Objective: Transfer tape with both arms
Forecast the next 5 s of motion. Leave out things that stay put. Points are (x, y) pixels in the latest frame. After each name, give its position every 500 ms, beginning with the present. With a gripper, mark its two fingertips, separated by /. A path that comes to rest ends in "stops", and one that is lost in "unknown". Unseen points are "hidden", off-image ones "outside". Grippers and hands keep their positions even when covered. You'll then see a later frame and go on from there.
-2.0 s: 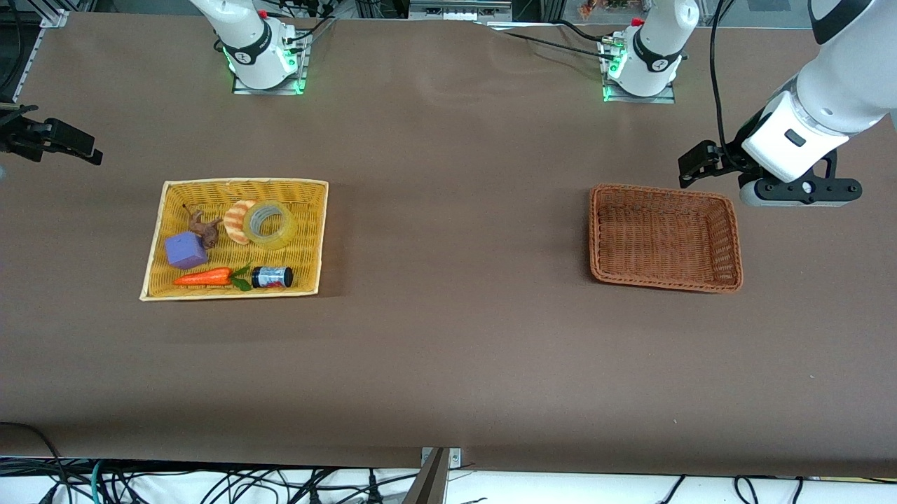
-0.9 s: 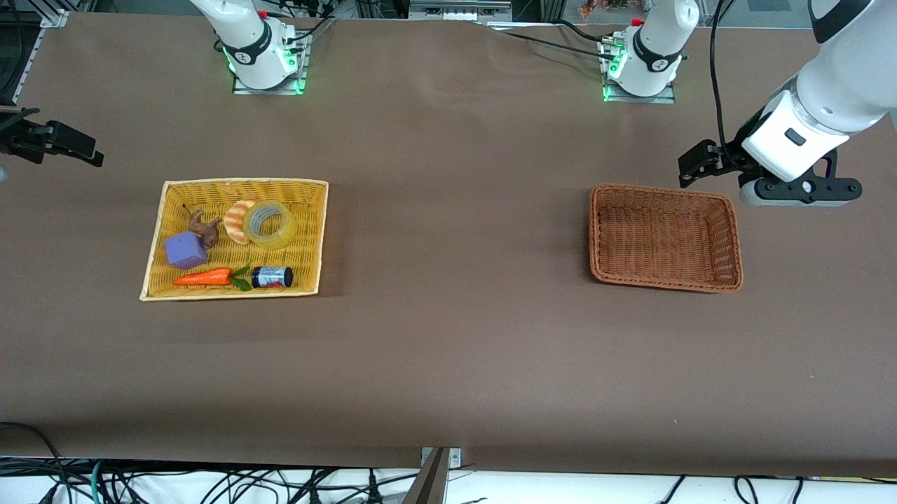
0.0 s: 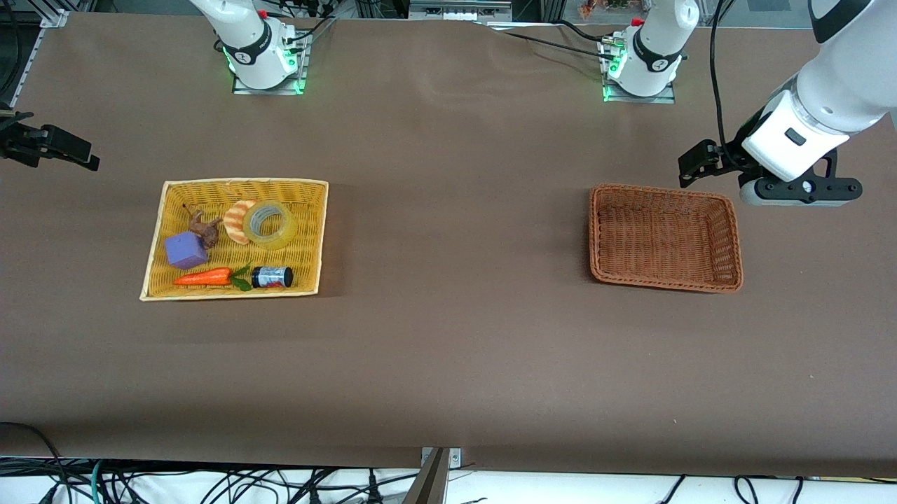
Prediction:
yellow tape roll: (269, 224) (269, 224) (269, 224) (269, 224) (270, 225) (271, 226) (271, 227) (271, 227) (271, 225) (367, 210) (443, 213)
robot's right gripper: (39, 161)/(94, 165) (39, 161)/(94, 165) (66, 182)/(118, 184) (184, 221)/(227, 223) (247, 220)/(283, 222) (261, 221)/(296, 223) (270, 225)/(302, 227) (283, 229)/(291, 229) (280, 226)/(289, 226) (387, 206)/(397, 207) (462, 214)/(471, 216)

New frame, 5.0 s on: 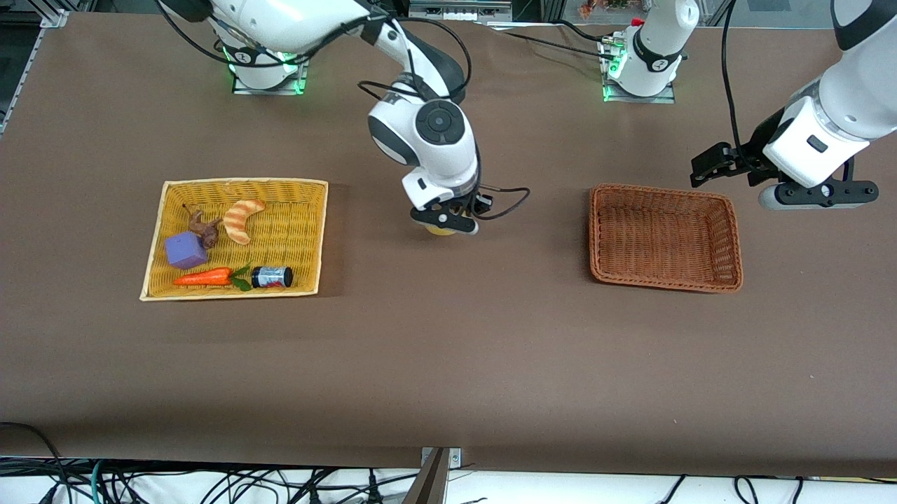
yellow tape roll: (443, 213) hidden hidden hidden hidden (462, 216) (462, 216) (462, 216) (464, 214) (486, 213) (565, 212)
robot's left gripper: (694, 181)/(747, 180) (688, 193)/(736, 191) (671, 188)/(719, 193) (645, 189)/(690, 197) (540, 199)/(580, 203) (492, 209)/(527, 210) (472, 196)/(504, 195) (470, 205)/(500, 201) (472, 210)/(489, 207) (482, 210)/(490, 209) (566, 208)/(576, 209)
robot's right gripper: (460, 213)/(468, 215) (474, 219)/(483, 221) (472, 220)/(487, 223) (400, 229)/(444, 233) (202, 239)/(254, 240) (88, 233)/(140, 233) (35, 206)/(90, 204) (22, 170)/(81, 170) (33, 184)/(89, 184) stops

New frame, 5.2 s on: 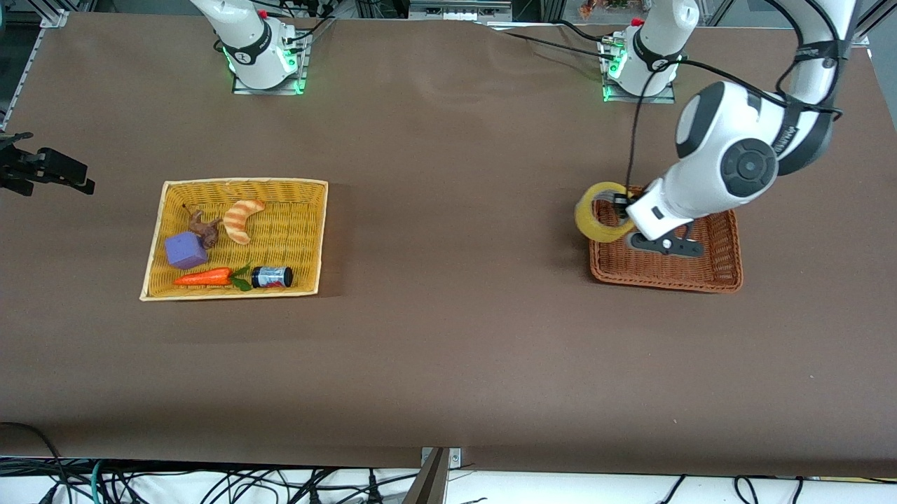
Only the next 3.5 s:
yellow tape roll: (603, 211) (616, 214) (629, 229) stops
robot's left gripper: (622, 213)/(632, 215) (635, 217)/(644, 219) (645, 233)/(653, 236) (642, 230)/(672, 240) (661, 180)/(709, 186) (683, 172)/(735, 177) (686, 171)/(741, 172) (686, 170)/(741, 169)

